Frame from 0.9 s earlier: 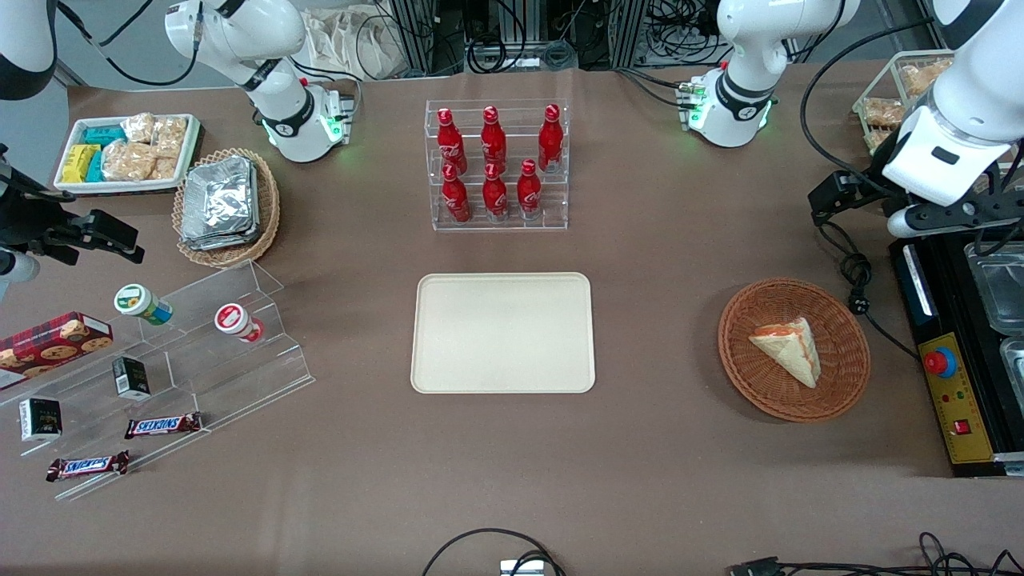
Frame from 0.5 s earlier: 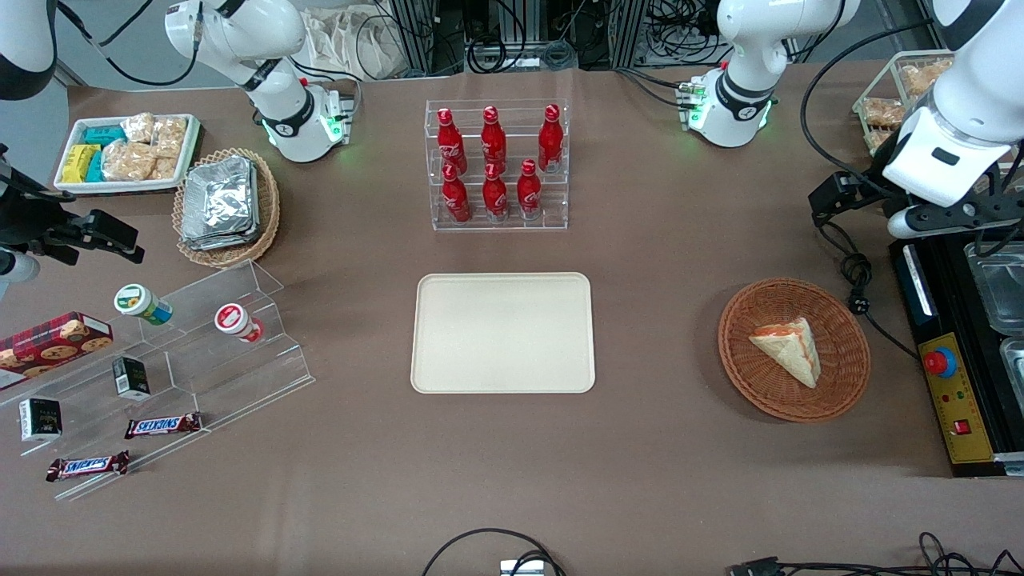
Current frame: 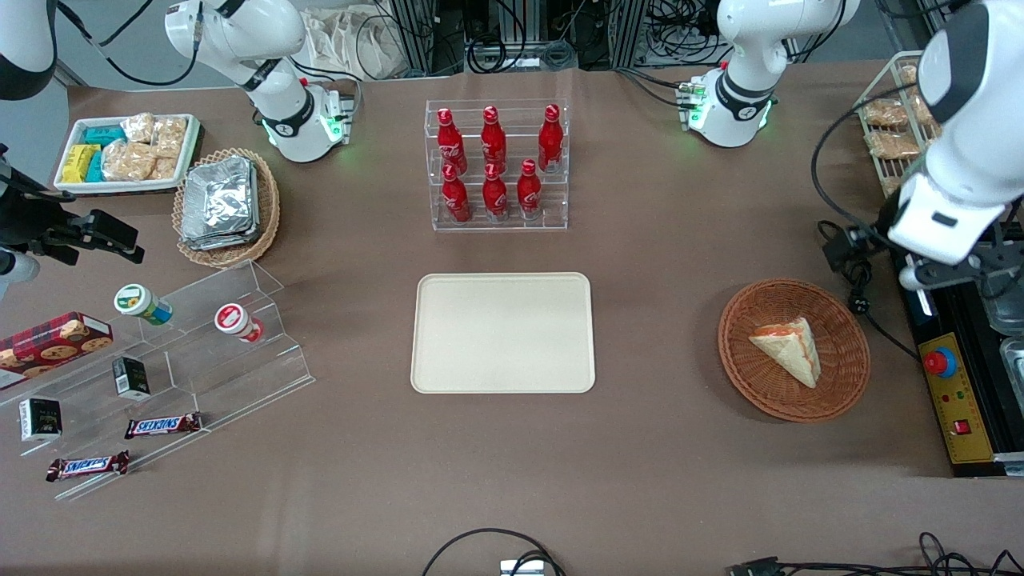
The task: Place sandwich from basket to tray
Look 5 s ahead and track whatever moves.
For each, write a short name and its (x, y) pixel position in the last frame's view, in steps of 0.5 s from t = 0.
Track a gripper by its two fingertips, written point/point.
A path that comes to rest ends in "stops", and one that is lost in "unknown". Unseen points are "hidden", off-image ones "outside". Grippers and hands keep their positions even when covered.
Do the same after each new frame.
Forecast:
triangular sandwich: (789, 349) (789, 349) (789, 349) (789, 349) (789, 349) (789, 351) (777, 340) (761, 325) (746, 310) (654, 297) (590, 326)
gripper: (835, 266)/(896, 251) (835, 345)/(876, 317) (800, 365)/(832, 335) (787, 360)/(814, 329) (779, 354)/(804, 323) (779, 352)/(795, 332) (787, 346)/(793, 340) (818, 322)/(827, 320) (749, 280)/(759, 281) (654, 258)/(665, 260) (592, 288)/(601, 289)

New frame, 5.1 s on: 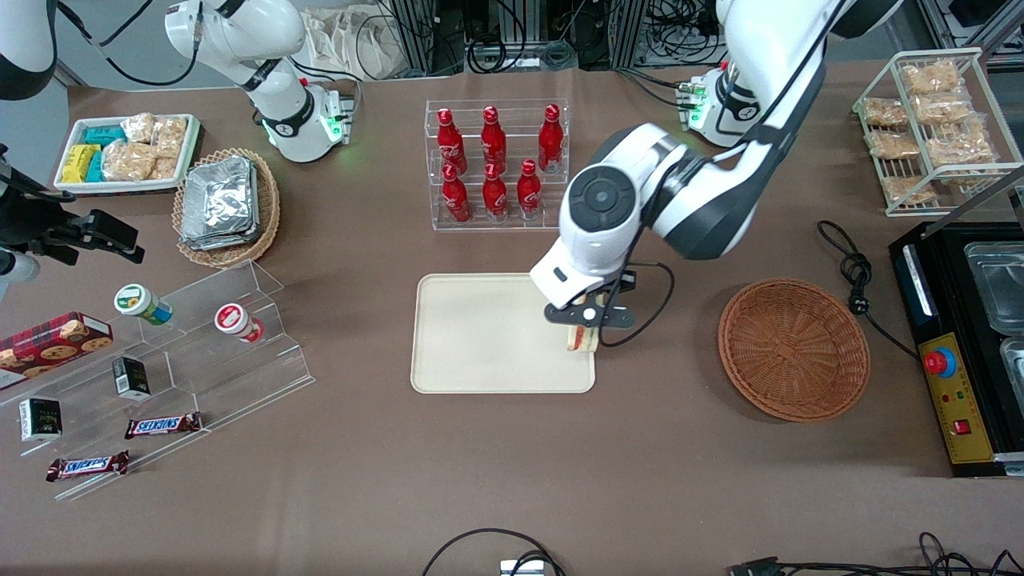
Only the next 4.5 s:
triangular sandwich: (581, 331) (558, 347) stops
gripper: (585, 293)/(594, 294) (561, 320)/(569, 321) (561, 328)/(569, 328) (557, 333)/(573, 333) (543, 334)/(586, 332) (544, 338)/(590, 336) (614, 336)/(668, 332) (766, 300)/(831, 290) (811, 254)/(873, 242) (802, 239)/(864, 227)

